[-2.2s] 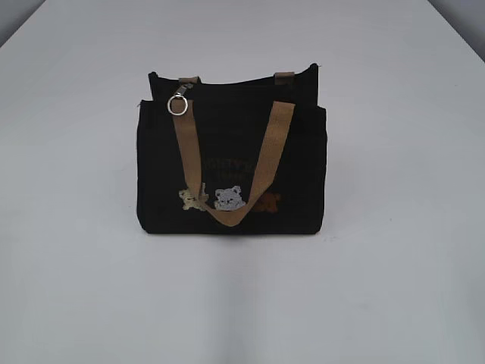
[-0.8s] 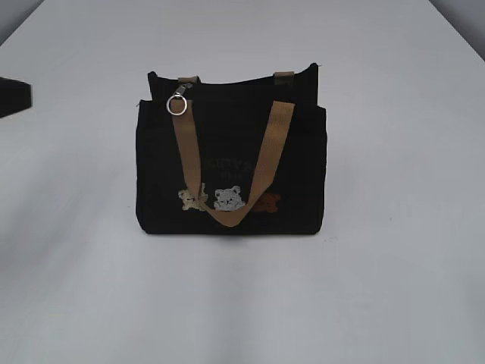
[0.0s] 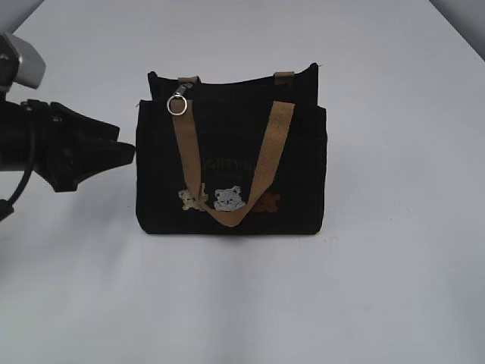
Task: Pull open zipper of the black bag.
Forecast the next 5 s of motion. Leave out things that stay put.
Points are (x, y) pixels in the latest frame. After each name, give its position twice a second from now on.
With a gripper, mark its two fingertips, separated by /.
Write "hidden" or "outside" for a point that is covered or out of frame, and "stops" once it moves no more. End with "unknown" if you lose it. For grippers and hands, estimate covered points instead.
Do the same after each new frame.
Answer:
black tote bag with tan straps: (232, 155) (232, 155) (232, 154) (233, 153) (234, 152) (236, 152) (240, 152) (245, 153) (245, 153) (245, 154) (249, 155)
metal ring zipper pull: (178, 100) (179, 99) (180, 97) hidden hidden hidden hidden (188, 89) (187, 89) (188, 90) (194, 91)
robot's left gripper: (124, 141)/(137, 160) (185, 158)/(186, 159) (164, 128)/(176, 143) (124, 132)/(142, 149) (164, 151)/(168, 155) (171, 148)/(173, 151) (181, 147)/(183, 150) (177, 148)/(179, 151) stops
robot's right gripper: outside (343, 97)/(360, 87) (214, 10)/(232, 8) (205, 26)/(222, 25) (169, 78)/(187, 74) (173, 86)/(192, 81) (206, 90)/(206, 90) (232, 53)/(235, 52) (184, 48)/(192, 30) (179, 88)/(184, 72) (194, 101)/(198, 88)

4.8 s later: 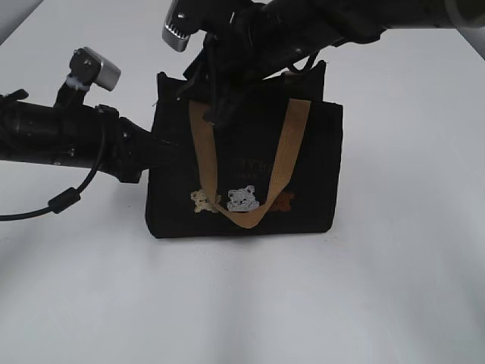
black tote bag with tan straps: (246, 155) (253, 153) (261, 154) (261, 140) (255, 131) (243, 142) (238, 148) (238, 149) (239, 149) (239, 151) (245, 150)
metal ring zipper pull: (188, 91) (202, 91) (211, 88) (202, 70) (192, 63) (189, 80) (183, 90) hidden hidden hidden hidden
robot's left gripper: (176, 150)/(179, 152) (178, 151)/(180, 153) (191, 144)/(193, 146) (187, 135)/(189, 138) (178, 145)/(180, 147) (174, 149)/(176, 151) (171, 151)/(175, 155) (170, 152)/(174, 157) (170, 153)/(174, 158) (172, 154)/(176, 158) (175, 151)/(179, 156)
robot's right gripper: (190, 97)/(195, 81) (202, 94)/(205, 88) (228, 76)/(232, 73) (208, 45)/(212, 43) outside outside (176, 77)/(186, 63) (164, 85)/(174, 69) (160, 102)/(166, 85) (188, 113)/(193, 96) (197, 92)/(198, 91)

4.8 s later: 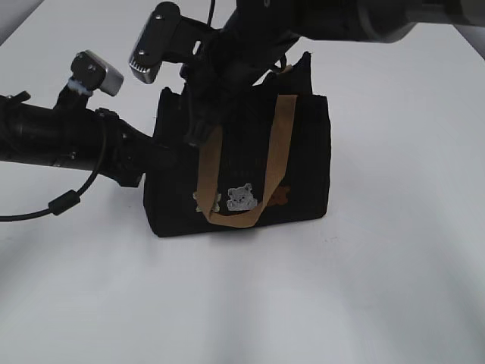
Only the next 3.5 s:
black tote bag with tan straps: (239, 152) (251, 148) stops
metal ring zipper pull: hidden (202, 61) (272, 69) (335, 82) (318, 93) stops
robot's left gripper: (171, 154)/(175, 158) (176, 150)/(180, 154) (171, 151)/(176, 155) (156, 156)/(169, 163) (78, 151)/(95, 152) outside outside outside
robot's right gripper: (195, 115)/(195, 113) (193, 59)/(194, 59) (273, 57)/(273, 57) (305, 82)/(319, 79) (396, 93)/(427, 87) outside/(290, 85) outside outside

